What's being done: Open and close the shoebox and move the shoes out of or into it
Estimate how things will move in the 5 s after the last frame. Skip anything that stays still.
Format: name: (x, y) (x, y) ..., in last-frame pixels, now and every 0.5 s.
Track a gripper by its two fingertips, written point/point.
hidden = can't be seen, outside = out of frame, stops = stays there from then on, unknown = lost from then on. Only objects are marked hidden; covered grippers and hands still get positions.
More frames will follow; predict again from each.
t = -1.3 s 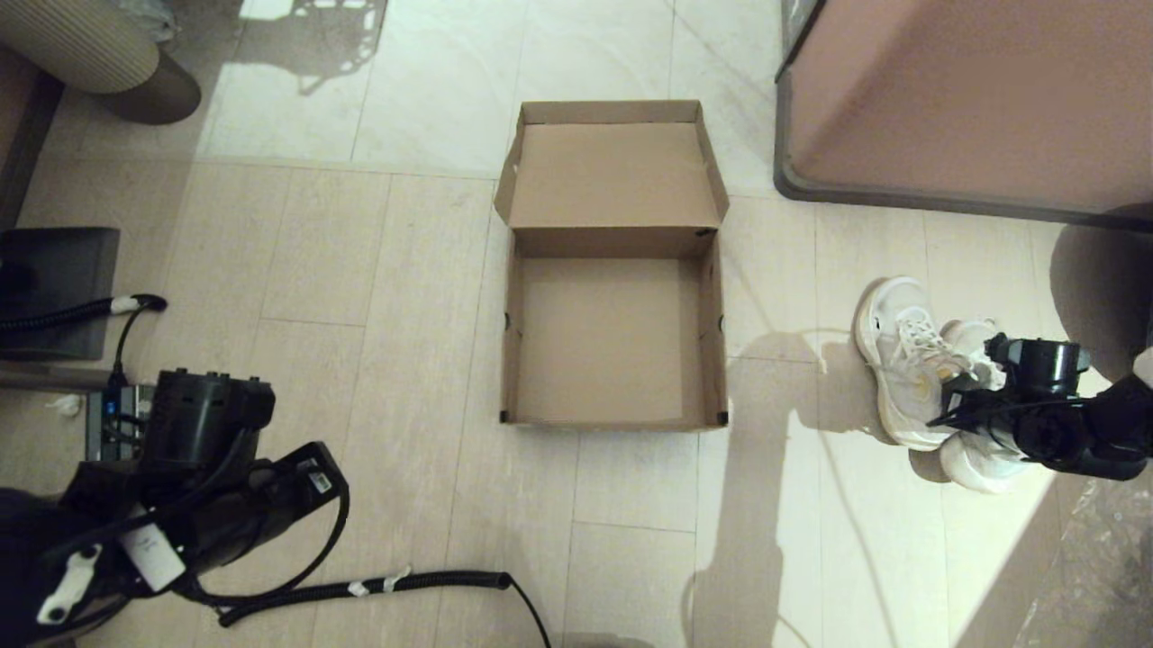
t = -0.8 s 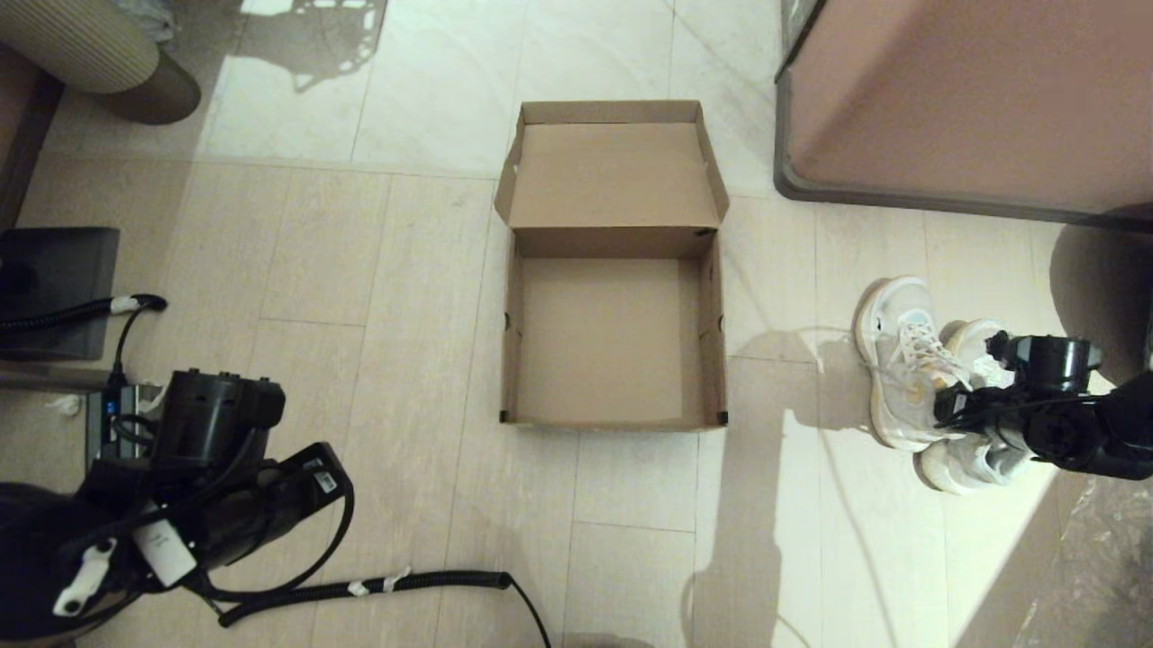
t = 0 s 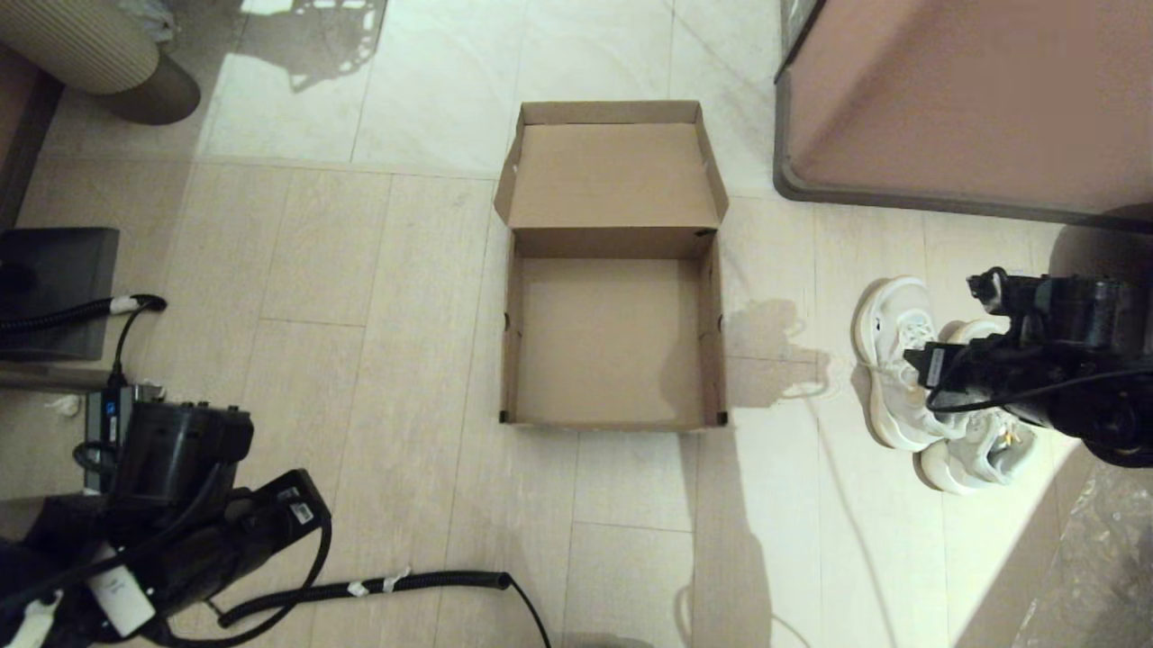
brown cardboard shoebox with hinged lid: (612, 268) (612, 268) (612, 268) (612, 268) (612, 268) (618, 300) (620, 317) (622, 326) (622, 326) (622, 337) (622, 340)
robot's left gripper: (289, 515)/(293, 513) (273, 511)/(276, 509) (266, 511)/(269, 509) (274, 508)/(277, 506) (273, 516)/(276, 514) (266, 530)/(269, 529) (258, 538)/(261, 536) (247, 543)/(250, 541) stops
robot's right gripper: (906, 350)/(957, 355) (788, 335)/(791, 335) (686, 330)/(688, 330) (659, 357)/(661, 357) (655, 395)/(657, 394) (661, 459)/(663, 459) (674, 513)/(676, 512) (633, 443)/(635, 442) (597, 471)/(599, 470) (594, 504)/(596, 503) (591, 471)/(593, 470)

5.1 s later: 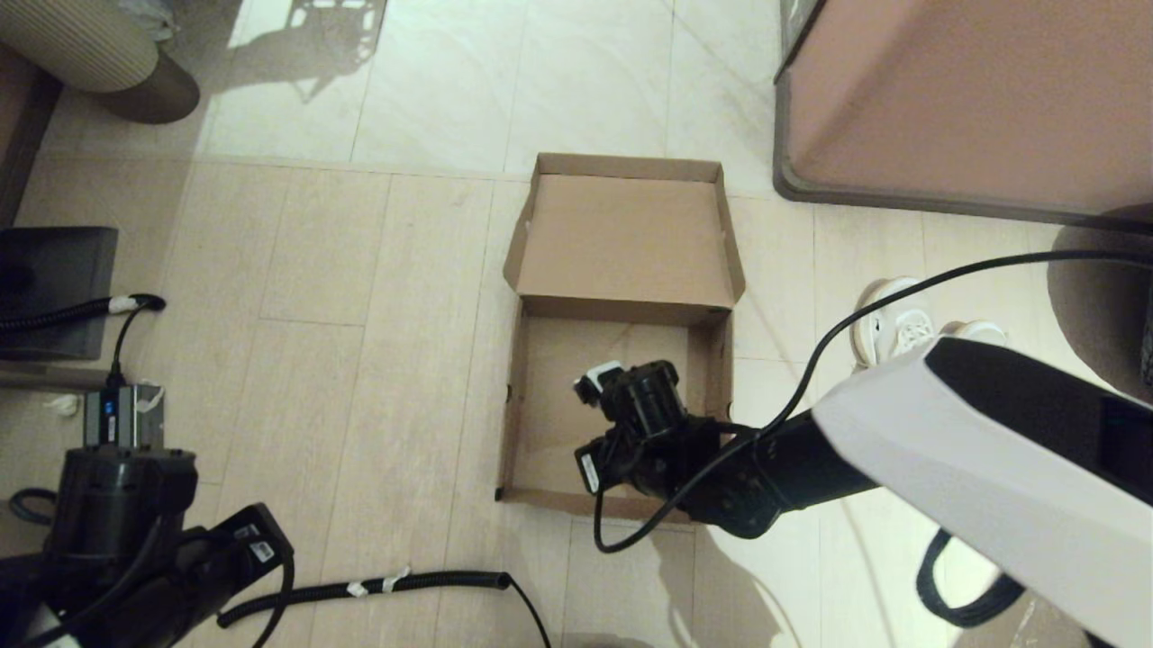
white sneaker: (910, 364) (910, 364) (910, 364) (910, 364) (910, 364) (910, 366) (908, 371) (907, 375) (905, 379) (902, 389) (906, 397)
robot's left gripper: (252, 547)/(255, 545) (258, 540)/(261, 538) (277, 538)/(281, 537) (268, 562)/(271, 561) (253, 576)/(257, 574) (254, 576)/(258, 574) (256, 578)/(259, 576) (260, 576)/(263, 574) (260, 577)/(264, 575) (253, 585)/(256, 583) (254, 585)/(257, 583)
robot's right gripper: (593, 441)/(595, 440) (720, 349)/(734, 350) (901, 369)/(965, 386) (999, 392)/(1083, 430) (986, 411)/(1068, 452) (953, 421)/(1029, 456) (922, 426)/(995, 452) (932, 417)/(1010, 444) (927, 425)/(1009, 452) (906, 438)/(982, 464) (906, 424)/(975, 448)

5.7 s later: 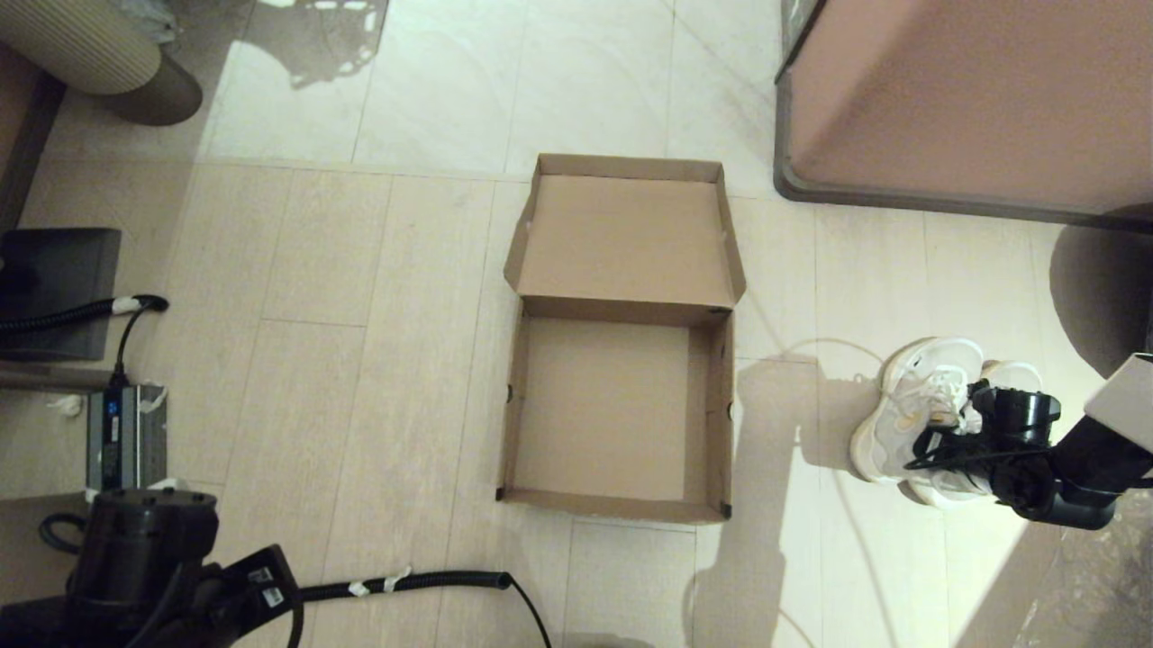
white sneaker: (915, 409) (872, 415) (829, 421) (774, 424) (673, 409) (623, 406) (609, 409) (594, 413) (593, 413) (605, 407) (605, 407)
white sneaker: (973, 434) (937, 428) (901, 422) (851, 414) (744, 397) (693, 394) (681, 400) (669, 406) (672, 404) (681, 396) (681, 396)
robot's left gripper: (255, 584)/(258, 582) (250, 581)/(253, 579) (252, 568)/(255, 567) (259, 547)/(262, 545) (253, 532)/(256, 530) (253, 533)/(256, 531) (250, 543)/(253, 541) stops
robot's right gripper: (937, 447)/(955, 453) (966, 448)/(984, 455) (944, 430)/(963, 435) (819, 426)/(836, 425) (705, 417)/(722, 415) (637, 411)/(651, 409) (621, 423)/(634, 421) (607, 434)/(645, 427) (623, 420)/(678, 413) (641, 400)/(706, 398) (653, 409)/(721, 408)

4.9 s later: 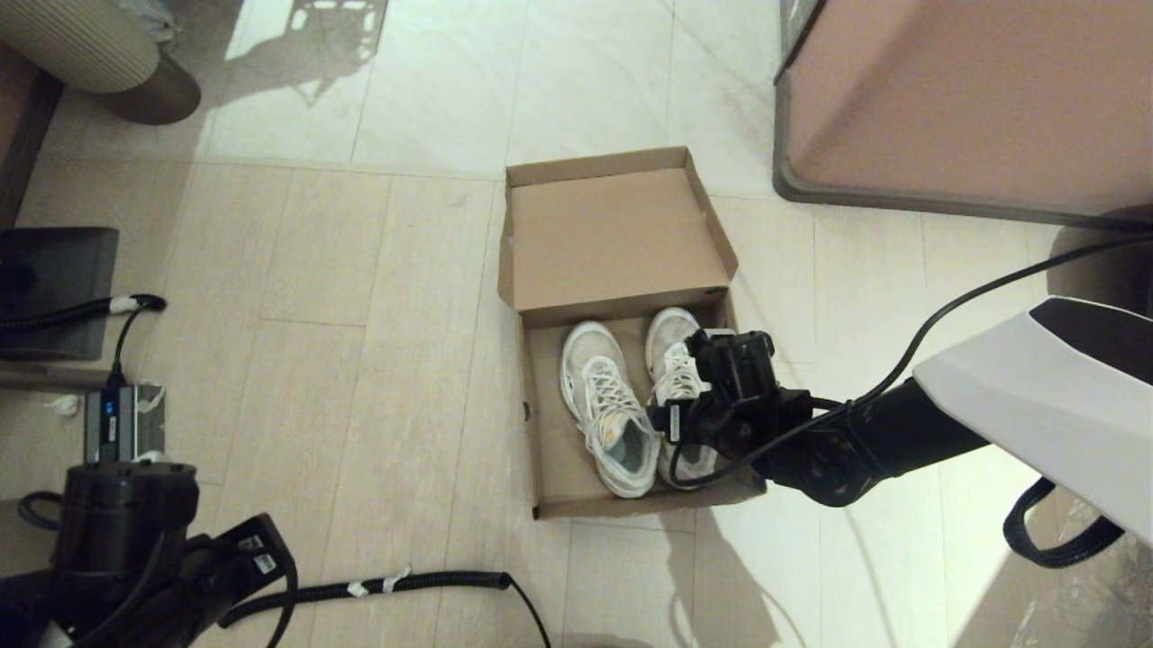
brown cardboard shoebox with hinged lid: (625, 335) (626, 336) (632, 344) (638, 374) (640, 380) (640, 378) (640, 367) stops
white sneaker: (605, 407) (606, 408) (607, 416) (601, 440) (600, 445) (602, 445) (605, 435) stops
white sneaker: (681, 396) (681, 398) (683, 410) (671, 458) (681, 466) (681, 465) (675, 445) stops
robot's left gripper: (250, 551)/(253, 550) (246, 555)/(250, 553) (243, 561)/(246, 559) (240, 566)/(243, 564) (271, 517)/(274, 516) (309, 489)/(312, 488) (310, 493)/(313, 491) (340, 475)/(343, 474) (428, 485)/(431, 484) (509, 467)/(512, 466) (545, 484)/(548, 484)
robot's right gripper: (647, 406)/(715, 404) (678, 409)/(712, 412) (686, 433)/(688, 433) (680, 482)/(682, 482) (699, 449)/(701, 449) (701, 462)/(703, 462) (685, 445)/(693, 445) (675, 441)/(721, 442) (721, 455)/(770, 456) (787, 451)/(790, 451) (803, 448)/(806, 448)

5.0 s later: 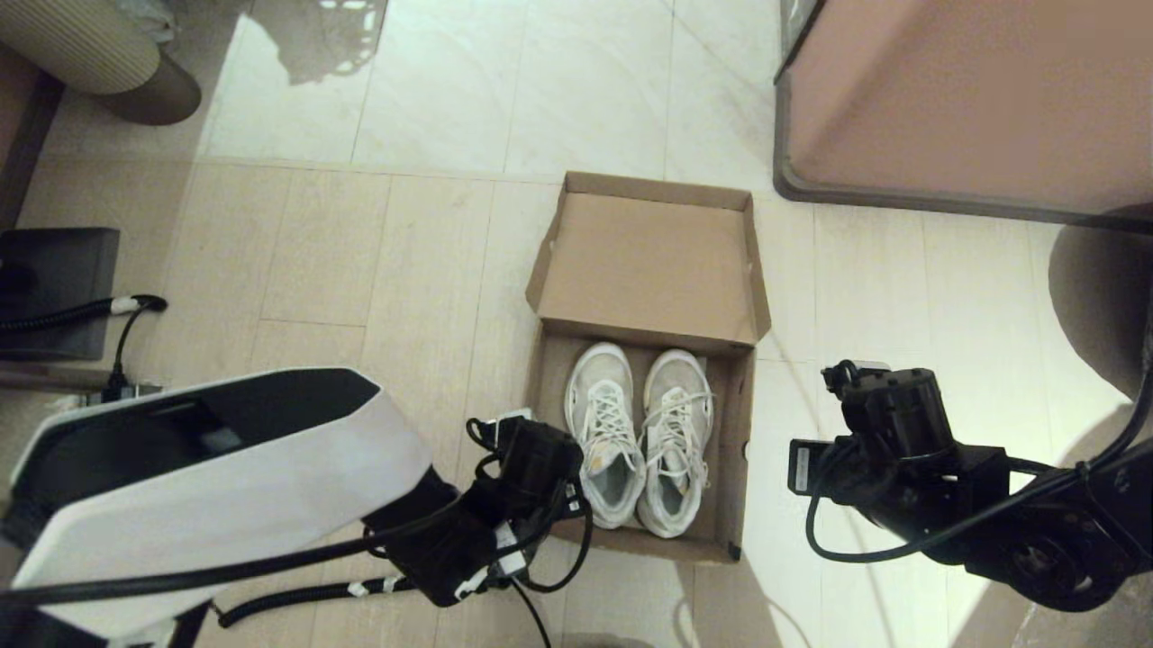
brown cardboard shoebox with hinged lid: (640, 365) (640, 365) (639, 366) (637, 368) (620, 383) stops
white sneaker: (605, 434) (605, 434) (605, 434) (603, 437) (596, 457) stops
robot's left gripper: (545, 484)/(548, 484) (534, 496)/(536, 496) (536, 504)/(538, 504) (524, 535)/(526, 535) (509, 582)/(512, 582) (510, 543)/(513, 543) (492, 375)/(494, 374) (478, 313)/(480, 312) (481, 317)/(483, 315) (491, 320)/(492, 318) (509, 324)/(510, 323)
robot's right gripper: (803, 448)/(806, 448) (811, 441)/(813, 442) (813, 436)/(816, 437) (820, 427)/(823, 427) (827, 423)/(830, 424) (800, 392)/(803, 392) (789, 376)/(790, 377) (769, 311)/(770, 312) (753, 304)/(754, 306) (738, 330)/(739, 332) (715, 340)/(715, 342)

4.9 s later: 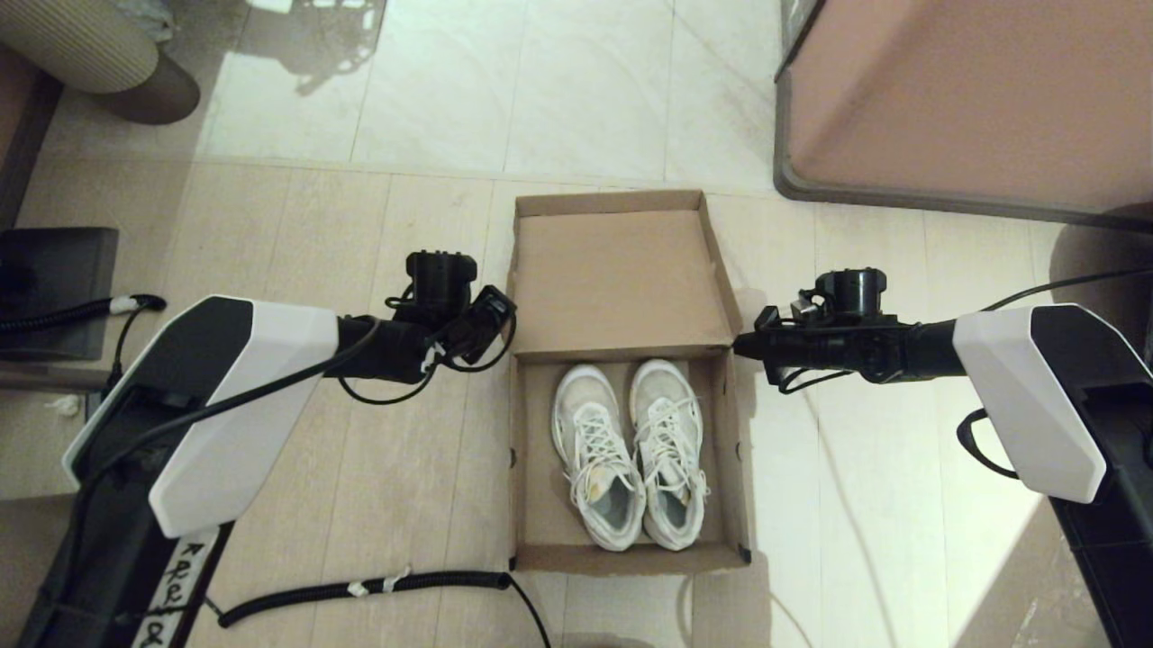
brown cardboard shoebox with hinged lid: (623, 385) (626, 391) (620, 401) (620, 401) (621, 398) (624, 389) (628, 380) (635, 362) (642, 353) (648, 351) (651, 350)
robot's left gripper: (507, 324)/(508, 322) (510, 330)/(512, 328) (501, 354)/(502, 352) (501, 355)/(502, 354) (507, 359)/(508, 358) (513, 365)/(515, 364) (516, 368)/(517, 366) (515, 377)/(516, 376) (521, 383)/(522, 382) (516, 376)/(518, 375) (507, 353)/(508, 351)
robot's right gripper: (718, 339)/(718, 341) (711, 344)/(712, 346) (711, 363)/(712, 365) (722, 354)/(723, 356) (726, 315)/(726, 317) (727, 298)/(726, 300) (731, 299)/(730, 301) (727, 290)/(727, 291) (732, 266)/(732, 268) (752, 233)/(751, 235) (765, 226)/(764, 229)

